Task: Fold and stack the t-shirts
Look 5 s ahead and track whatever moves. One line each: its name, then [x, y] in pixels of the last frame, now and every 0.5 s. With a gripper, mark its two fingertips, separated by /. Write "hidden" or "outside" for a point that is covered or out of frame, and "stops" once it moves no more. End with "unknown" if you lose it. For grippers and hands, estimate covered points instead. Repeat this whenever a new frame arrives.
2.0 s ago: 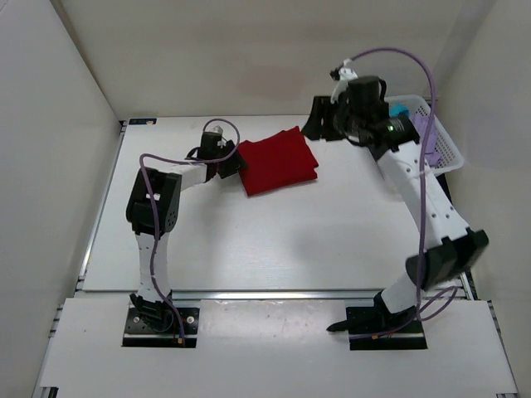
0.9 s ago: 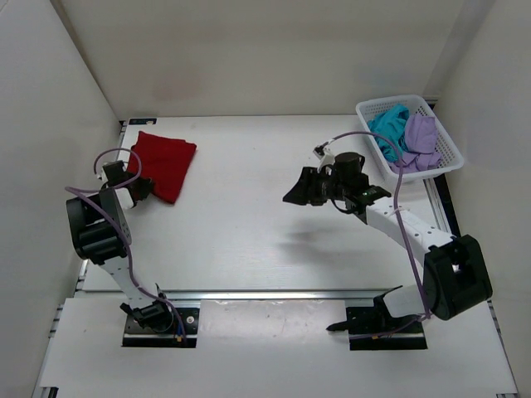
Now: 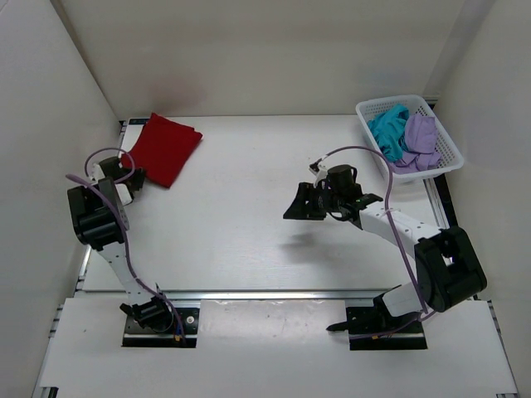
teal t-shirt: [388, 130] [388, 130] [388, 130] [388, 130] [388, 130] [389, 129] [370, 136] [313, 214] [293, 227] [289, 230] [289, 230]
robot's left gripper: [143, 173]/[143, 170] [161, 161]/[170, 142] [277, 194]/[296, 196] [286, 255]/[300, 262] [285, 250]/[298, 256] [282, 252]/[295, 257] [245, 214]/[258, 214] [217, 205]/[230, 203] [221, 220]/[234, 218] [214, 217]/[227, 213] [218, 216]/[230, 213]
robot's right gripper: [284, 216]/[294, 217] [298, 189]/[303, 190] [379, 142]/[382, 144] [389, 144]/[398, 152] [384, 140]/[389, 145] [393, 123]/[394, 124] [389, 60]/[391, 59] [332, 106]/[332, 106] [326, 120]/[333, 124] [266, 267]/[270, 266] [242, 275]/[250, 272]

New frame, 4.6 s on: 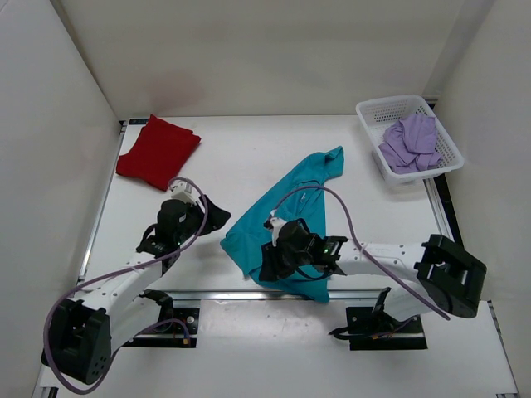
teal t-shirt: [289, 230] [289, 230] [289, 230] [289, 230] [294, 228] [310, 224] [325, 221] [324, 224] [306, 181] [273, 208] [285, 219]
robot's left gripper: [217, 217]/[230, 214] [217, 216]/[229, 212] [215, 214]/[227, 211] [216, 215]/[227, 212] [217, 216]/[229, 212] [228, 225]/[241, 222] [264, 258]/[280, 260] [296, 273]/[302, 274] [273, 177]/[273, 177] [199, 207]/[223, 204] [215, 225]/[238, 224]
robot's right gripper: [259, 277]/[266, 274] [242, 273]/[250, 270] [244, 275]/[251, 274] [246, 269]/[252, 269] [248, 269]/[250, 269] [342, 175]/[344, 175] [373, 189]/[375, 190] [365, 191]/[367, 192] [338, 175]/[340, 176] [332, 191]/[333, 191] [339, 197]/[340, 198]

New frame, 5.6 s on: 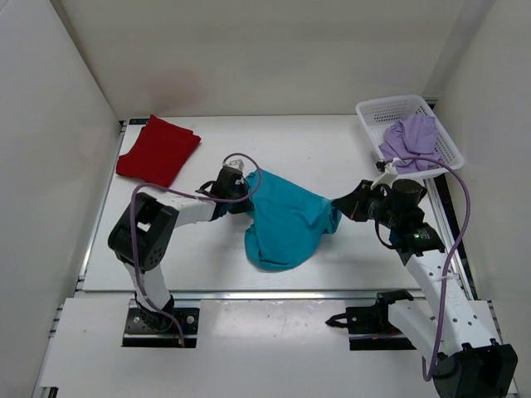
teal t-shirt: [287, 219] [272, 206] [259, 193] [265, 193] [273, 195] [276, 194] [262, 185] [267, 214] stops
robot's left gripper: [251, 206]/[251, 206] [220, 141]/[220, 141] [191, 102]/[191, 102] [236, 146]/[251, 145] [208, 204]/[227, 201] [237, 193]/[237, 193] [182, 154]/[182, 154] [212, 168]/[218, 166] [202, 175]/[208, 172] [195, 228]/[201, 223] [196, 221]/[200, 216]
robot's right gripper: [333, 202]/[335, 202] [345, 190]/[346, 190] [346, 183]/[348, 183] [343, 188]/[344, 188] [340, 195]/[342, 195] [333, 198]/[335, 198] [348, 190]/[350, 189] [346, 207]/[348, 208] [338, 206]/[339, 206] [328, 211]/[329, 211] [325, 213]/[326, 213]

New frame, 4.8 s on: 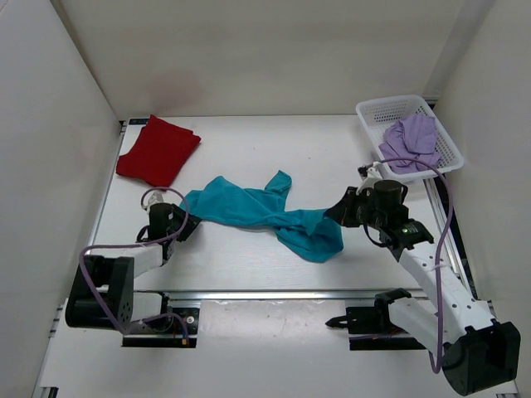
teal t-shirt: [267, 215] [267, 215] [268, 215] [270, 209] [272, 188] [268, 149] [264, 109] [275, 172] [275, 202] [275, 198] [276, 193]
robot's left gripper: [195, 224]/[199, 219] [199, 219]/[201, 216] [199, 210]/[199, 210] [198, 142]/[198, 142] [187, 140]/[187, 140] [198, 89]/[198, 89] [164, 74]/[164, 74] [179, 201]/[179, 201] [188, 233]/[188, 233] [179, 217]/[179, 217] [184, 203]/[184, 203]
robot's right gripper: [326, 212]/[328, 212] [323, 213]/[324, 213] [322, 214]/[323, 214] [350, 175]/[352, 175] [347, 144]/[348, 144] [371, 64]/[372, 64] [387, 69]/[389, 70] [361, 208]/[362, 209] [335, 256]/[336, 257] [351, 229]/[352, 230] [347, 200]/[348, 200]

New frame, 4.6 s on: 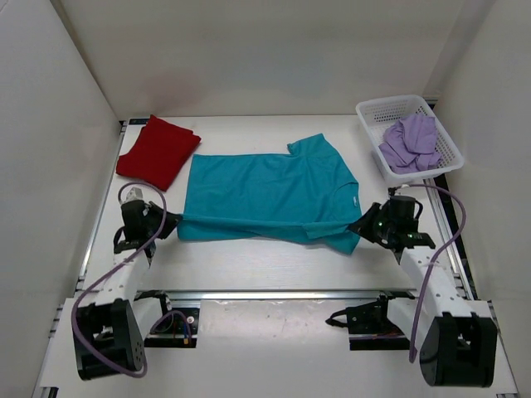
robot's left gripper: [179, 216]/[179, 216] [185, 201]/[185, 201] [175, 195]/[181, 188] [181, 235]/[188, 227] [188, 231]/[190, 228] [189, 226]/[189, 226] [184, 220]/[184, 220] [177, 237]/[177, 237] [168, 244]/[178, 233] [225, 226]/[229, 226] [260, 230]/[264, 230]
robot's right gripper: [350, 226]/[352, 227] [346, 198]/[348, 199] [345, 177]/[350, 181] [355, 219]/[359, 222] [354, 228]/[360, 233] [360, 221]/[362, 222] [361, 215]/[363, 216] [361, 231]/[362, 232] [358, 235]/[363, 239] [335, 220]/[336, 221] [328, 219]/[330, 219]

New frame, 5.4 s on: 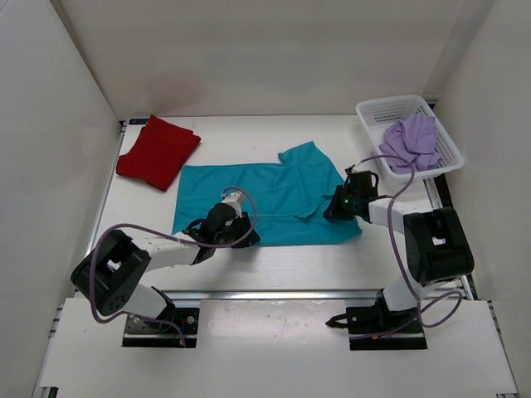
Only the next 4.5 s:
teal t-shirt: [268, 201] [268, 201] [268, 201] [267, 200] [267, 199] [271, 202] [274, 204] [274, 204] [274, 205] [272, 215]
robot's left gripper: [256, 238]/[260, 238] [254, 239]/[258, 238] [257, 237]/[260, 237] [254, 237]/[258, 237] [253, 237]/[257, 236] [240, 233]/[244, 232] [235, 229]/[239, 228] [217, 239]/[221, 237] [240, 237]/[245, 237] [238, 255]/[241, 255]
robot's right gripper: [324, 213]/[326, 214] [313, 183]/[314, 183] [318, 214]/[320, 214] [304, 212]/[305, 212] [302, 206]/[303, 207] [328, 226]/[330, 227] [341, 223]/[342, 224] [357, 234]/[358, 235] [326, 229]/[327, 230] [326, 247]/[328, 248]

